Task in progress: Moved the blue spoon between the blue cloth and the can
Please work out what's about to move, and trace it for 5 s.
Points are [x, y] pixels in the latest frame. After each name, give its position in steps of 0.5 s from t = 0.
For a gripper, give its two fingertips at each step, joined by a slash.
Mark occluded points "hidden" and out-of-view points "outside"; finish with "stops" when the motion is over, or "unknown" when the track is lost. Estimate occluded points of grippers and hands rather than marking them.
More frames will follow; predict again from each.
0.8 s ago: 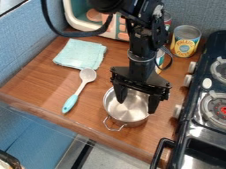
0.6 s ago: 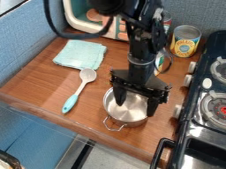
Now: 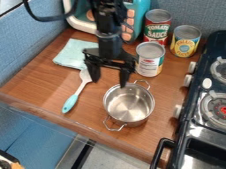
white spoon with blue handle: [80, 90] [80, 90] [79, 89] [79, 89] [88, 82] [100, 73] [112, 64] [115, 63] [118, 62] [120, 62] [120, 62]
black robot gripper: [95, 82]/[123, 88] [74, 77]/[98, 82] [66, 90]/[86, 95] [57, 104]/[74, 107] [67, 99]/[82, 103] [82, 91]/[94, 94] [97, 83]/[107, 85] [98, 81]/[111, 84] [98, 79]/[114, 83] [98, 75]/[117, 80] [95, 65]/[118, 70]

